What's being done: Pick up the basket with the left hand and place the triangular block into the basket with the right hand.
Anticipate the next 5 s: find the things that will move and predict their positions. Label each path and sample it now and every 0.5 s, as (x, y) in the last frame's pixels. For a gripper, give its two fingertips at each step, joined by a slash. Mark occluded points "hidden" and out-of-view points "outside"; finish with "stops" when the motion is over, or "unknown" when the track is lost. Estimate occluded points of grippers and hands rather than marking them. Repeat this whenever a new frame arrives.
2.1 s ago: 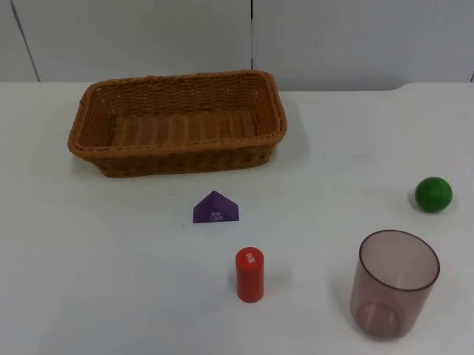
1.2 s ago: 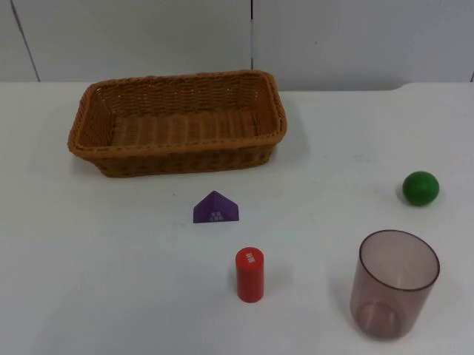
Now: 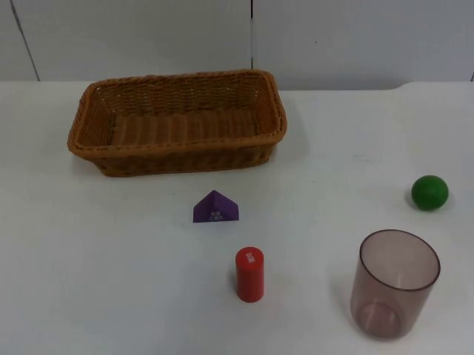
brown wicker basket: (179, 123) (179, 123) (179, 123) (179, 123) (179, 123) (180, 123) (189, 128) (186, 141) (154, 96) (122, 53) (89, 36)
purple triangular block: (216, 209) (216, 209) (216, 209) (216, 209) (216, 209) (216, 209) (216, 209) (215, 216) (215, 231) stops
robot's left gripper: outside (78, 82)/(138, 63) (67, 102)/(124, 89) (70, 117)/(124, 105) (86, 134)/(136, 122) (86, 140)/(136, 129) (109, 142)/(117, 140) (96, 139)/(104, 136) (34, 98)/(45, 93) outside outside

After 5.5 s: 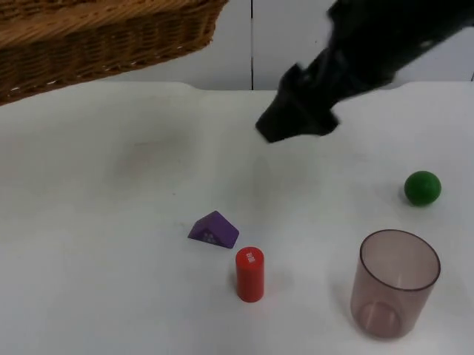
brown wicker basket: (56, 18) (41, 13) (26, 8) (15, 4) (15, 7) (17, 10) (23, 16) (53, 33) (158, 56) (259, 66) (257, 65)
purple triangular block: (215, 231) (215, 231) (215, 231) (215, 231) (214, 231) (215, 229) (244, 183) (307, 68) hidden hidden (286, 42)
robot's left gripper: outside outside outside outside outside outside outside outside (33, 89)/(44, 82) (122, 89)/(132, 81) (117, 86)/(127, 78)
robot's right gripper: (288, 105)/(329, 70) (243, 180)/(269, 136) (203, 186)/(231, 149) (205, 223)/(232, 184) (213, 238)/(238, 202) (221, 225)/(231, 212) (248, 182)/(263, 174) (331, 6)/(351, 0) outside outside (291, 31)/(316, 22)

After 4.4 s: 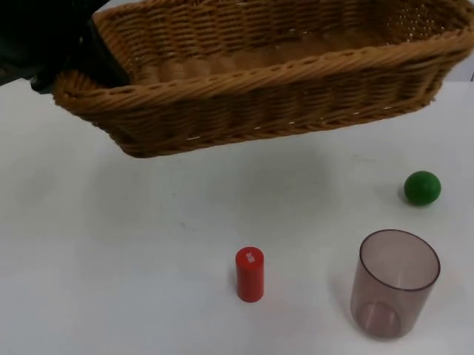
brown wicker basket: (259, 67) (257, 65) (256, 67) (255, 74) (255, 80) (265, 97) (284, 151) (282, 142) (272, 154) (275, 163) (284, 168)
purple triangular block: hidden (286, 37) (284, 64) (282, 72) (281, 79) (285, 105) (300, 159) (298, 153) (288, 163) (290, 173) (299, 178)
robot's left gripper: (122, 90)/(132, 82) (117, 86)/(127, 78) (116, 86)/(126, 79) (113, 93)/(124, 85) (113, 98)/(124, 91) (145, 101)/(154, 97) (184, 146)/(192, 143) (184, 153)/(191, 150) (173, 162)/(181, 158) (179, 172)/(186, 168) (190, 179)/(206, 170)
robot's right gripper: outside (291, 19)/(316, 11) (279, 34)/(336, 13) outside outside outside outside outside outside outside outside

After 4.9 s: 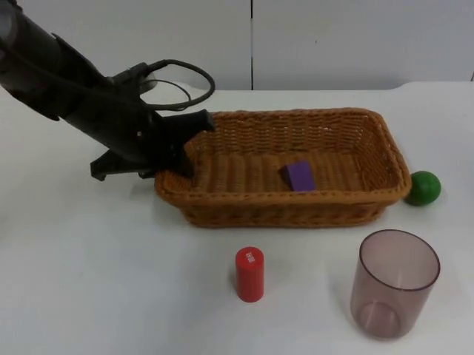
robot's left gripper: (189, 175)/(196, 171) (179, 174)/(232, 149) (80, 71)/(153, 64) outside outside outside outside stops

